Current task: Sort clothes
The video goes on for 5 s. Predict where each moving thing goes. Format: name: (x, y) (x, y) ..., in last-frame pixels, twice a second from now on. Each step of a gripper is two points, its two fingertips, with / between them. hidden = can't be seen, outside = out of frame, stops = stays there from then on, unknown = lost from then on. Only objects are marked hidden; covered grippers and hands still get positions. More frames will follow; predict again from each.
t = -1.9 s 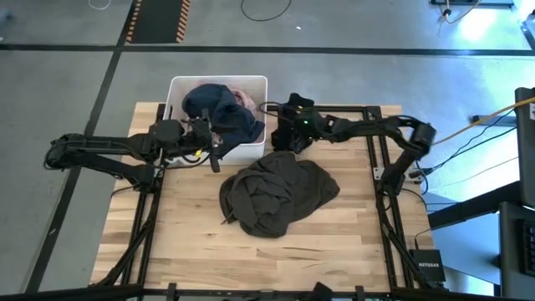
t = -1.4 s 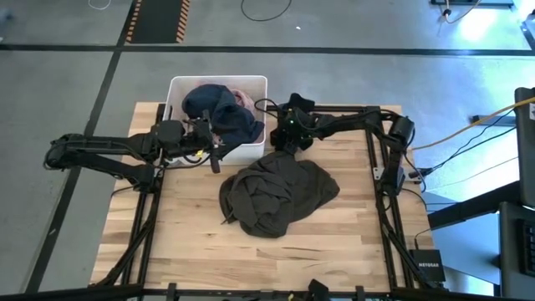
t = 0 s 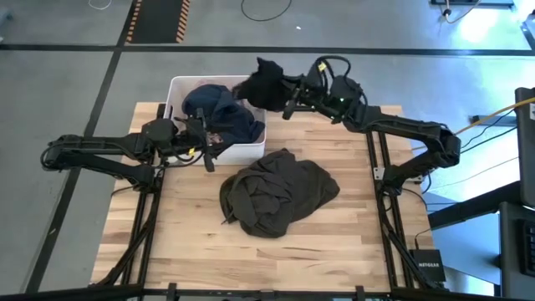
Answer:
small black garment: (262, 86) (245, 101) (243, 112) (246, 116) stops
robot's right gripper: (274, 78)/(275, 77) (245, 88)/(246, 87) (250, 110)/(255, 101) (276, 124)/(279, 109) (283, 194)/(281, 178) (279, 208)/(275, 192) (274, 202)/(273, 184) (269, 209)/(268, 187) (269, 217)/(267, 194) (262, 218)/(261, 196) (264, 200)/(265, 189)

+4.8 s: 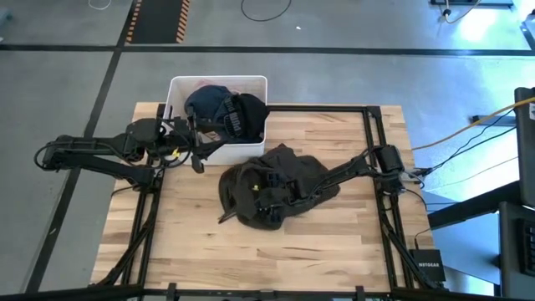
dark gray hoodie: (275, 186) (279, 184) (277, 180) (273, 176) (278, 137) (275, 97) (246, 94) (245, 106) (244, 118) (242, 127) (242, 127)
robot's left gripper: (225, 127)/(228, 140) (225, 127)/(228, 141) (225, 127)/(228, 141) (226, 128)/(228, 141) (225, 126)/(228, 139) (219, 115)/(221, 127) (203, 105)/(204, 118) (191, 105)/(192, 118) (197, 111)/(199, 124) stops
robot's right gripper: (263, 207)/(263, 188) (270, 196)/(270, 194) (278, 189)/(278, 187) (284, 162)/(284, 159) (297, 119)/(298, 116) (297, 51)/(298, 48) (239, 44)/(240, 41) (225, 100)/(227, 96) (231, 106)/(236, 94) (281, 111)/(286, 97) (287, 132)/(289, 123)

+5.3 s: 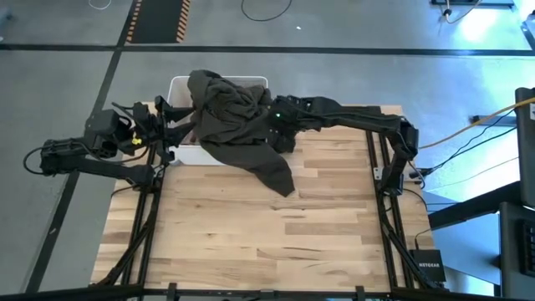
dark gray hoodie: (242, 127) (236, 129) (234, 130) (234, 130) (234, 130) (234, 130) (234, 130) (235, 131) (229, 120) stops
robot's left gripper: (197, 111)/(199, 124) (197, 110)/(199, 123) (201, 112)/(203, 125) (203, 113)/(206, 126) (205, 114)/(207, 127) (209, 116)/(211, 129) (212, 118)/(215, 131) stops
robot's right gripper: (280, 129)/(280, 126) (243, 130)/(243, 129) (237, 139)/(237, 138) (275, 136)/(275, 134) (289, 149)/(289, 148) (286, 166)/(287, 161) (275, 173)/(275, 163) (261, 176)/(261, 175) (245, 121)/(245, 121) (244, 101)/(244, 100) (240, 125)/(240, 125)

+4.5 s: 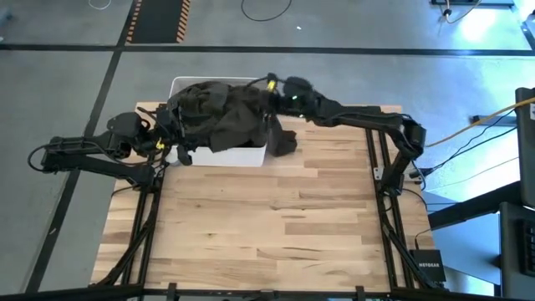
robot's right gripper: (244, 101)/(244, 100) (240, 125)/(240, 125) (237, 120)/(238, 113) (256, 117)/(259, 107) (290, 117)/(293, 108) (285, 145)/(288, 137) (274, 153)/(278, 146) (271, 150)/(275, 143) (271, 145)/(276, 138) (265, 145)/(270, 138) (272, 134)/(272, 134)

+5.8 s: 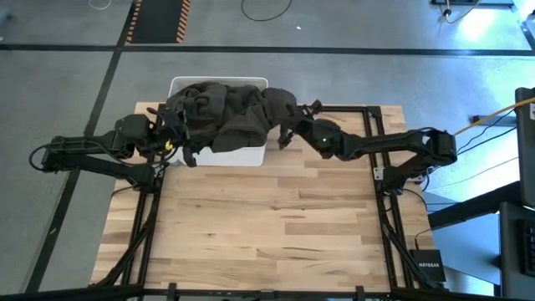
dark gray hoodie: (229, 114) (227, 115) (222, 120) (220, 121) (220, 120) (220, 117) stops
robot's left gripper: (216, 120)/(219, 133) (216, 120)/(219, 133) (216, 121)/(219, 133) (218, 123)/(221, 135) (233, 147)/(234, 159) (230, 116)/(238, 125) (221, 126)/(228, 133) (214, 116)/(219, 125) (243, 123)/(248, 132) (232, 117)/(238, 125) (224, 124)/(227, 136)
robot's right gripper: (284, 108)/(285, 108) (263, 90)/(263, 90) (238, 91)/(238, 91) (226, 105)/(226, 104) (244, 105)/(248, 96) (255, 103)/(260, 93) (247, 115)/(250, 105) (254, 113)/(257, 102) (274, 115)/(277, 104) (280, 116)/(283, 105) (307, 127)/(309, 116)

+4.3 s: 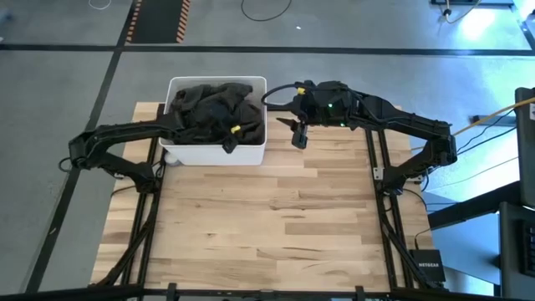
robot's left gripper: (230, 130)/(236, 137) (222, 109)/(227, 120) (228, 136)/(228, 148) (224, 136)/(225, 148) (216, 144)/(216, 148) (214, 154)/(214, 154) (212, 159)/(212, 159) (211, 167)/(211, 167) (208, 172)/(208, 172) (195, 196)/(195, 197) (213, 172)/(213, 172)
robot's right gripper: (278, 119)/(281, 109) (294, 119)/(297, 108) (317, 141)/(319, 130) (326, 147)/(327, 136) (328, 153)/(330, 143) (329, 159)/(330, 149) stops

